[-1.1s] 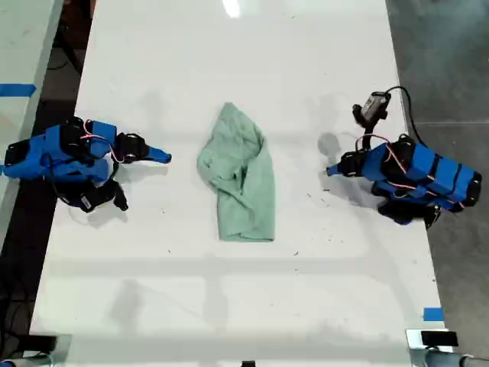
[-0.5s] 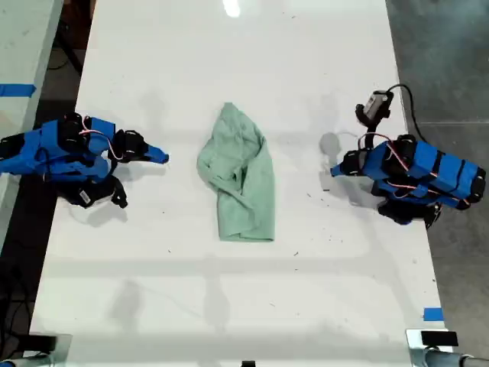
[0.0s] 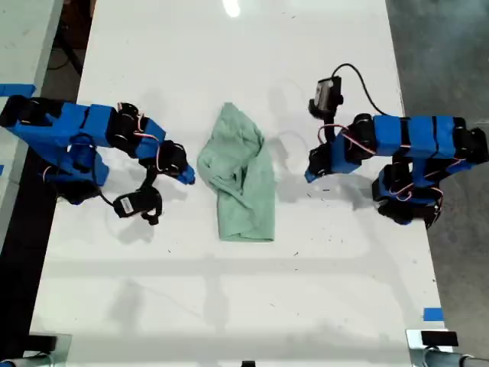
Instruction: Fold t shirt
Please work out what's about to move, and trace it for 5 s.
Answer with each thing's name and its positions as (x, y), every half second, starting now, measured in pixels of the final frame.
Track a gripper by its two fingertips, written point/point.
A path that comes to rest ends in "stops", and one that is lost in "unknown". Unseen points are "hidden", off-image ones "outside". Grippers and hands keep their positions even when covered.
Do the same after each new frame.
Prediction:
green t-shirt: (239, 175) (239, 175) (239, 176) (238, 168) (239, 154) (240, 152) stops
robot's left gripper: (193, 182)/(193, 182) (220, 227)/(230, 231) (224, 233)/(226, 234) (224, 227)/(224, 227) (223, 142)/(224, 142) (217, 134)/(219, 134) (208, 108)/(215, 107) (156, 135)/(156, 135) (137, 159)/(137, 159) (139, 163)/(139, 163) (158, 179)/(158, 179)
robot's right gripper: (310, 177)/(309, 177) (283, 214)/(272, 218) (273, 228)/(266, 231) (262, 232)/(261, 233) (263, 143)/(261, 143) (268, 132)/(266, 133) (283, 121)/(269, 123) (339, 139)/(338, 139) (342, 161)/(341, 161) (343, 162)/(342, 162) (334, 174)/(333, 174)

